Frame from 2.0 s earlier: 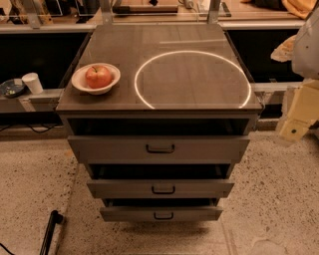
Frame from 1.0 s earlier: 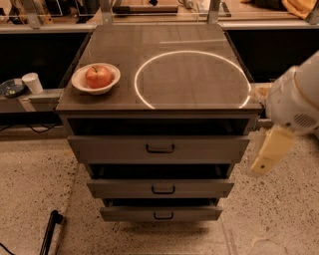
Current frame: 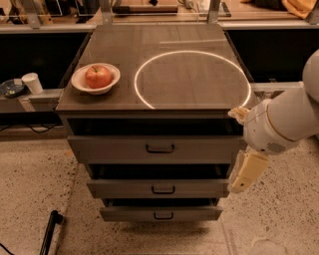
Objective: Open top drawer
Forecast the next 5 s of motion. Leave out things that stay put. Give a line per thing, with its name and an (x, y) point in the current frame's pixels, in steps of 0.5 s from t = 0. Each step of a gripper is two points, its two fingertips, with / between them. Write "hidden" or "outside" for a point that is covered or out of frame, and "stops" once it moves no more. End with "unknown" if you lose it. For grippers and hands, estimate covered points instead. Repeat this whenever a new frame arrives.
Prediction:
gray drawer with black handle: (159, 139) (159, 139) (159, 139) (159, 139) (159, 139) (159, 139) (159, 139) (159, 139) (159, 139) (159, 144) (159, 152)
robot gripper with yellow fingers: (229, 114)/(233, 191) (211, 123)/(222, 199) (198, 125)/(212, 196) (197, 129)/(209, 193) (200, 130)/(210, 190) (204, 129)/(211, 187) (207, 128)/(211, 184) (207, 130)/(211, 186) (208, 132)/(210, 184) (206, 139)/(207, 175) (205, 156)/(208, 180)

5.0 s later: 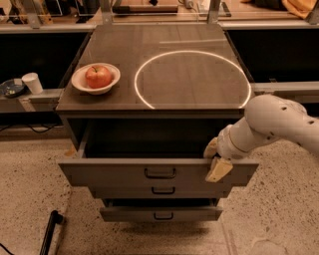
gray drawer with black handle: (159, 152) (159, 155) (159, 157) (159, 159) (159, 160) (159, 161) (159, 162) (159, 164) (159, 164) (159, 166) (159, 168)
robot gripper with yellow fingers: (205, 156)/(208, 180) (204, 148)/(210, 186) (203, 140)/(212, 191) (203, 138)/(215, 200) (205, 147)/(222, 215) (214, 165)/(226, 217) (218, 174)/(225, 212) (219, 179)/(225, 209) (218, 180)/(223, 205) (218, 184)/(223, 203) (219, 188)/(222, 200)

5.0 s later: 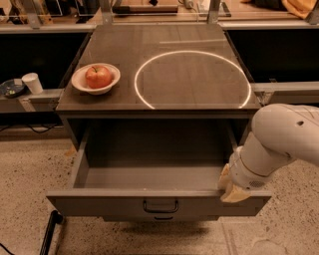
gray drawer with black handle: (159, 168) (159, 168) (159, 168) (159, 168) (159, 168) (159, 168) (159, 168) (159, 174) (159, 182) stops
robot gripper with yellow fingers: (219, 188)/(222, 200) (219, 186)/(222, 200) (217, 180)/(222, 201) (217, 175)/(228, 215) (216, 169)/(234, 229) (215, 171)/(235, 237) (214, 186)/(227, 233) (217, 199)/(225, 226) (222, 214)/(226, 229) (224, 198)/(239, 235) (227, 182)/(251, 242)

